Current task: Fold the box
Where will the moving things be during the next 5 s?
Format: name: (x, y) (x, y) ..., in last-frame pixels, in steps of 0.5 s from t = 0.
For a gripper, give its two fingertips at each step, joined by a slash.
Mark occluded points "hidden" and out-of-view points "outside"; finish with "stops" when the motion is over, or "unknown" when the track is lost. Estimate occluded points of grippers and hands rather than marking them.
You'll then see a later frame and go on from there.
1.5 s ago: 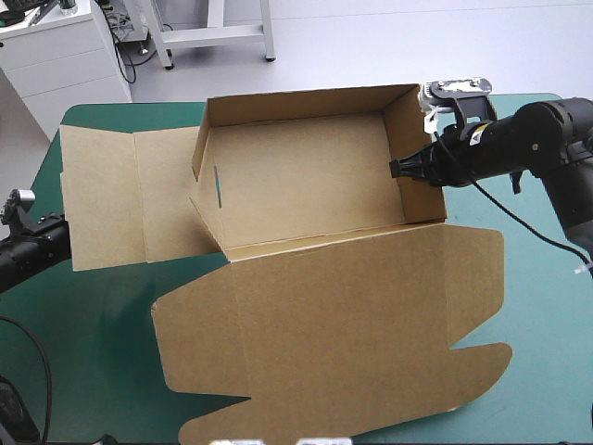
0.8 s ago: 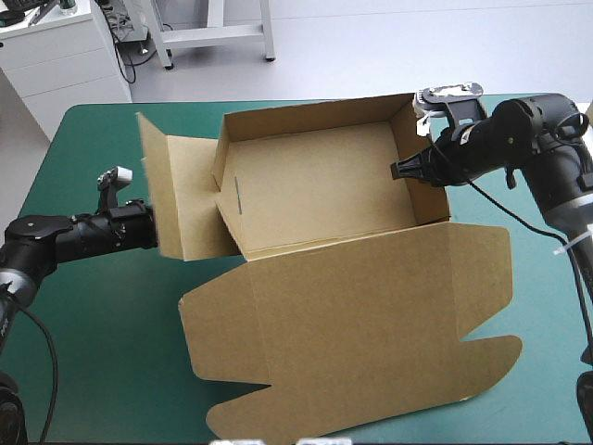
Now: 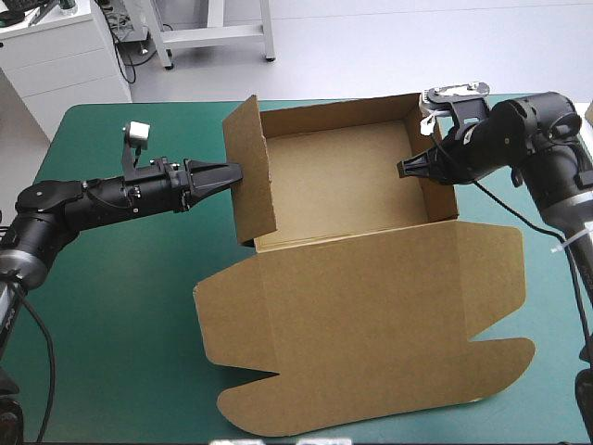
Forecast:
brown cardboard box: (353, 272) (341, 269) (329, 266) (322, 266) (317, 267) (313, 268) (314, 269) (306, 274) (324, 291) (327, 299) (327, 299)
left gripper: (242, 175)/(240, 168) (244, 182)/(243, 175) (246, 189)/(245, 182) (243, 190)/(242, 184) (239, 190)/(237, 184) (235, 191)/(233, 186) (224, 194)/(222, 189) (216, 199)/(213, 194) (242, 211)/(238, 209) (247, 220)/(242, 219) (247, 221)/(243, 220)
right gripper: (422, 168)/(428, 167) (409, 172)/(415, 172) (396, 177)/(403, 176) (388, 180)/(395, 179) (381, 181)/(388, 181) (378, 184)/(384, 183) (380, 186)/(387, 185) (378, 191)/(384, 190) (391, 205)/(397, 204) (391, 216)/(397, 215) (390, 216)/(397, 215)

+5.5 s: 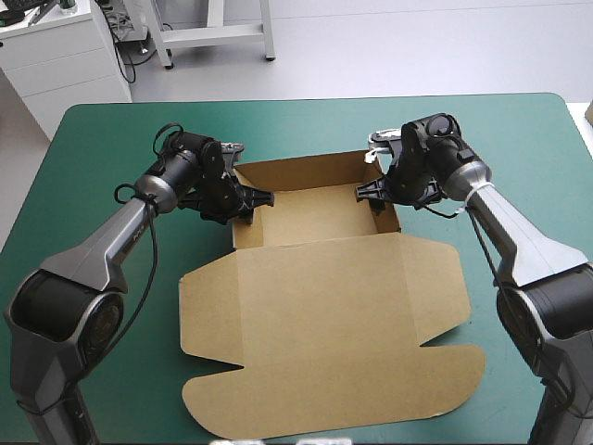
brown cardboard box: (327, 296) (327, 296) (327, 296) (327, 296) (327, 296) (345, 283) (394, 250) (444, 234) (496, 244) (510, 244) (510, 244)
left gripper: (252, 222)/(247, 221) (233, 158)/(228, 157) (191, 132)/(187, 128) (146, 188)/(143, 180) (111, 287)/(108, 278) (93, 321)/(90, 312) (86, 321)/(83, 313) (79, 319)/(76, 310) (72, 311)/(69, 302) stops
right gripper: (377, 215)/(417, 210) (375, 177)/(418, 173) (379, 181)/(421, 176) (373, 193)/(414, 187) (366, 212)/(404, 204) (390, 203)/(420, 197) (455, 174)/(471, 171) (519, 166)/(524, 166) (580, 190)/(581, 193) (587, 186)/(591, 198) (591, 154)/(591, 166)

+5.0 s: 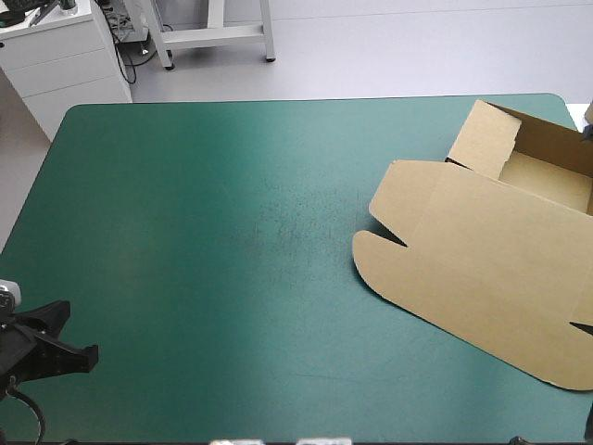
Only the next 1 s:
left gripper: (70, 311)/(68, 302) (74, 332)/(70, 324) (101, 344)/(95, 337)
right gripper: (591, 152)/(591, 164) (505, 234)/(569, 245) (493, 295)/(567, 299)

